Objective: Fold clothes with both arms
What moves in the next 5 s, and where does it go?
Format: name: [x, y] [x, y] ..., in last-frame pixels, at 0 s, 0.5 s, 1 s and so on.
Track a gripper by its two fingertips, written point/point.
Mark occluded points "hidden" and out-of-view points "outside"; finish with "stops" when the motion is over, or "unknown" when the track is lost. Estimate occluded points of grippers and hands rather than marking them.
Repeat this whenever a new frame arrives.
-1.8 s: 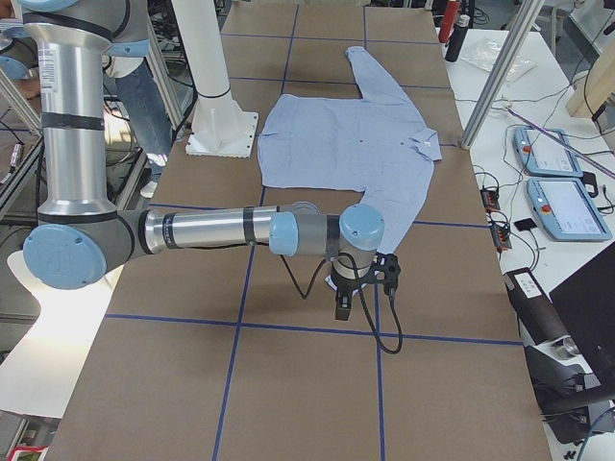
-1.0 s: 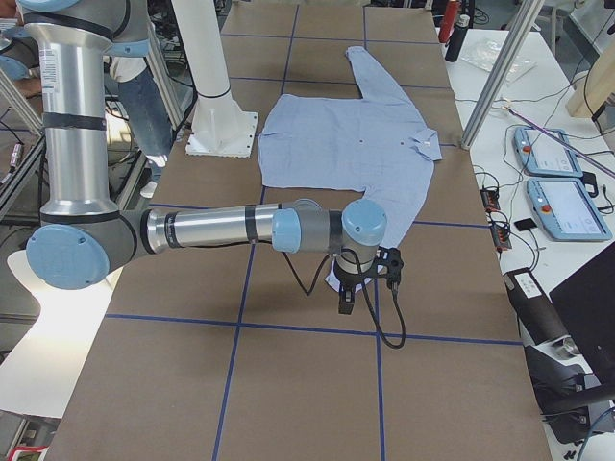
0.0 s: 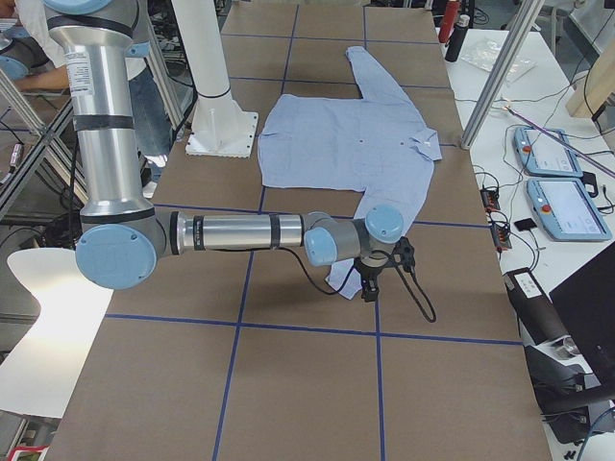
robot's right gripper: [358, 266]/[364, 295] [360, 265]/[370, 292] [356, 268]/[367, 291] [353, 276]/[363, 297] [349, 279]/[358, 299] [349, 284]/[355, 298] [351, 288]/[353, 292] [354, 277]/[355, 279] [364, 252]/[364, 253] [378, 195]/[378, 195] [375, 146]/[376, 147]

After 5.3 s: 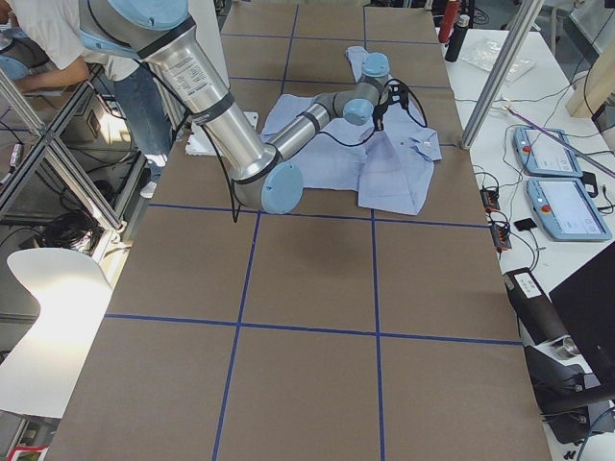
robot's left gripper: outside outside outside outside outside outside outside outside outside [360, 5]/[363, 10] [358, 23]/[364, 28]
robot's right gripper: [378, 129]/[378, 130] [388, 108]/[388, 108] [390, 101]/[390, 101] [387, 97]/[387, 98] [381, 93]/[381, 93] [378, 94]/[379, 94] [381, 97]/[383, 101] [382, 91]/[386, 106] [386, 106]/[388, 124] [392, 123]/[394, 142] [390, 138]/[396, 156]

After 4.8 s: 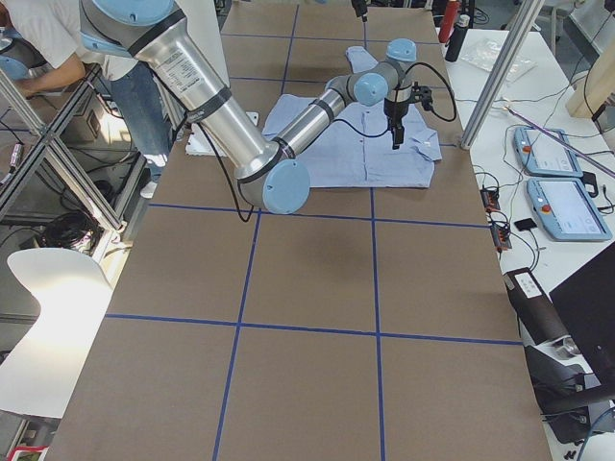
robot's left gripper: [359, 17]/[364, 21] [356, 32]/[362, 36] [354, 42]/[359, 46] [355, 46]/[359, 49] [356, 48]/[358, 50] [357, 49]/[357, 49] [360, 47]/[360, 47] [376, 43]/[376, 43] [384, 61]/[385, 61] [384, 83]/[384, 83] [382, 87]/[382, 87]
robot's right gripper: [390, 130]/[395, 148] [389, 149]/[396, 168] [388, 153]/[395, 173] [388, 154]/[395, 173] [388, 154]/[395, 173] [388, 154]/[395, 174] [387, 156]/[394, 176] [387, 161]/[393, 181] [389, 174]/[396, 196] [387, 184]/[395, 206] [387, 185]/[394, 207]

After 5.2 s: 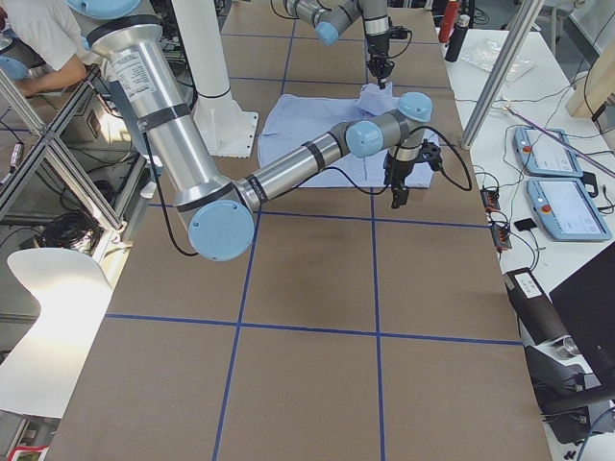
robot's left gripper: [382, 90]/[382, 90] [380, 94]/[380, 94] [385, 110]/[385, 110] [388, 118]/[388, 118] [386, 123]/[386, 123] [384, 127]/[384, 127] [370, 142]/[370, 142] [362, 145]/[368, 147] [357, 125]/[367, 128] [350, 91]/[357, 95] [344, 78]/[349, 82]
robot's right gripper: [387, 185]/[394, 207] [387, 186]/[394, 208] [386, 188]/[393, 210] [386, 189]/[393, 211] [385, 189]/[392, 211] [385, 190]/[392, 212] [385, 190]/[392, 212] [384, 189]/[391, 211] [370, 184]/[374, 208] [329, 172]/[329, 195] [288, 163]/[285, 183]

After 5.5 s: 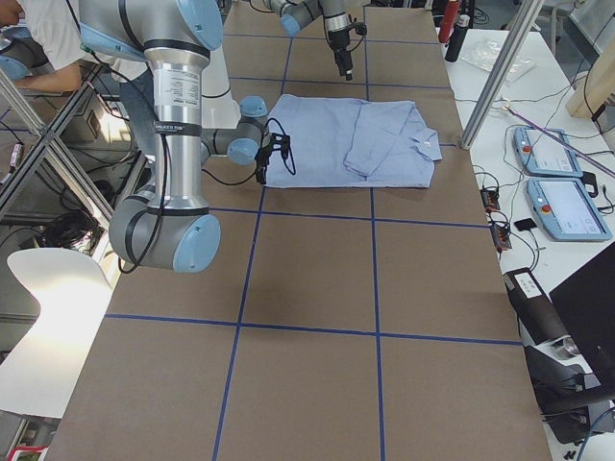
robot's left gripper: [343, 77]/[349, 81] [343, 77]/[349, 81] [343, 77]/[349, 81] [343, 77]/[349, 81] [344, 77]/[349, 81] [344, 76]/[350, 81] [339, 77]/[345, 82] [309, 74]/[314, 81] [290, 87]/[295, 96] [288, 93]/[291, 98] [289, 94]/[291, 98]
robot's right gripper: [267, 165]/[264, 183] [264, 173]/[261, 189] [262, 177]/[261, 188] [262, 180]/[261, 185] [263, 181]/[263, 183] [266, 179]/[266, 179] [272, 166]/[272, 166] [275, 161]/[275, 161] [277, 159]/[277, 159] stops

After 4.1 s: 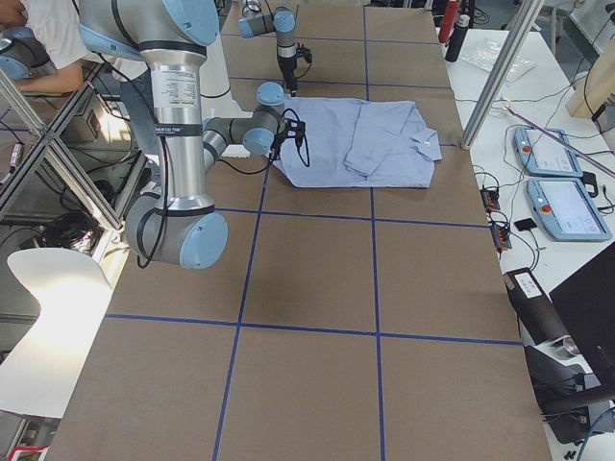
light blue long-sleeved shirt: [350, 142] [350, 142] [350, 142] [351, 142] [351, 142] [350, 141] [350, 140] [348, 139] [338, 133] [332, 130] [339, 131]
robot's left gripper: [289, 89]/[293, 97] [288, 93]/[291, 98] [289, 94]/[291, 98] [288, 94]/[291, 98] [287, 94]/[289, 99] [286, 96]/[288, 99] [286, 96]/[286, 96] [280, 82]/[280, 82] [266, 73]/[266, 73] [260, 71]/[260, 71] [297, 65]/[297, 65]
robot's right gripper: [277, 158]/[277, 158] [280, 157]/[280, 157] [281, 157]/[281, 157] [281, 158]/[281, 158] [281, 158]/[281, 158] [282, 159]/[282, 159] [283, 159]/[283, 159] [283, 149]/[283, 149] [265, 140]/[265, 140] [267, 141]/[267, 141] [301, 144]/[301, 144]

